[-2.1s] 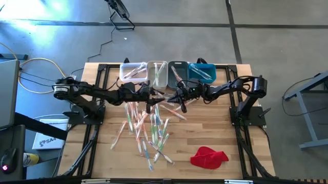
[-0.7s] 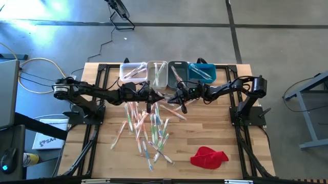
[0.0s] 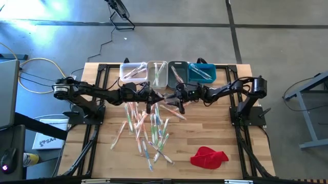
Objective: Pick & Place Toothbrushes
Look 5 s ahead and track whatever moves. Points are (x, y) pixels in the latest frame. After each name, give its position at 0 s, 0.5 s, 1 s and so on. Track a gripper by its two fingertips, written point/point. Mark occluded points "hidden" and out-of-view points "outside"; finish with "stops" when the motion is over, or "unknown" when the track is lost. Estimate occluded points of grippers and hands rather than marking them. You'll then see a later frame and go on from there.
wrapped gray toothbrush: (162, 100) (155, 91) (143, 77) (136, 69) (135, 71) (134, 72) (135, 72) (135, 72) hidden hidden hidden
robot's left gripper: (165, 97)/(165, 99) (158, 88)/(158, 90) (146, 72)/(146, 73) (134, 63)/(136, 64) (129, 63)/(130, 64) (130, 66)/(131, 67) (131, 67)/(132, 68) (131, 67)/(135, 70) (136, 66)/(140, 70) (136, 64)/(141, 68) (142, 66)/(145, 70)
robot's right gripper: (167, 103)/(167, 98) (177, 102)/(177, 94) stops

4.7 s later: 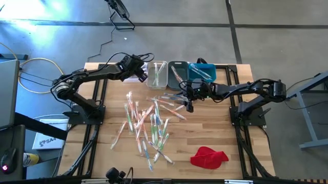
robot's left gripper: (138, 64)/(142, 68) (142, 66)/(146, 70) (149, 76)/(152, 81) (147, 89)/(149, 94) (147, 96)/(148, 102) (148, 100)/(148, 106) (148, 100)/(149, 106) (143, 111)/(145, 113) (131, 117)/(135, 118) (123, 111)/(128, 112) (122, 105)/(127, 106)

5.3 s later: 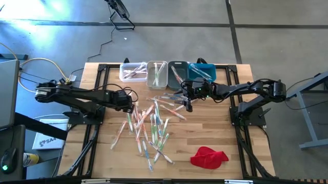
wrapped green toothbrush: (129, 118) (129, 118) (129, 118) (128, 118) (127, 118) (126, 119) (124, 119) (123, 119) (124, 114) (129, 98) (139, 84)
robot's left gripper: (122, 106)/(127, 107) (124, 107)/(129, 108) (124, 108)/(129, 109) (124, 108)/(129, 110) (125, 109)/(129, 110) (126, 109)/(128, 110) (126, 110)/(128, 110) (127, 109)/(129, 110) (130, 103)/(131, 105) (137, 87)/(138, 88) (147, 70)/(149, 72)

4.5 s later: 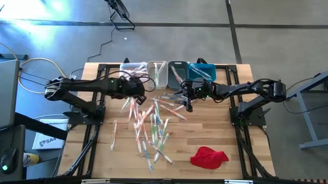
wrapped green toothbrush: (129, 98) (139, 84) (149, 72) (155, 66) (155, 71) stops
robot's left gripper: (137, 87)/(138, 88) (147, 70)/(149, 72) (153, 61)/(155, 62) (157, 56)/(158, 57) (157, 61)/(158, 61) (153, 63)/(155, 64) (153, 63)/(155, 64) (152, 62)/(157, 64) (153, 63)/(158, 64) (153, 63)/(157, 65) (153, 65)/(158, 68)

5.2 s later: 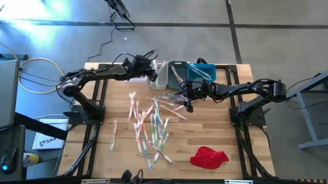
robot's left gripper: (151, 68)/(155, 71) (145, 79)/(148, 83) (142, 89)/(144, 94) (143, 101)/(144, 107) (143, 102)/(144, 108) (143, 103)/(144, 108) (143, 102)/(144, 108) (143, 102)/(144, 107) (144, 105)/(146, 110) stops

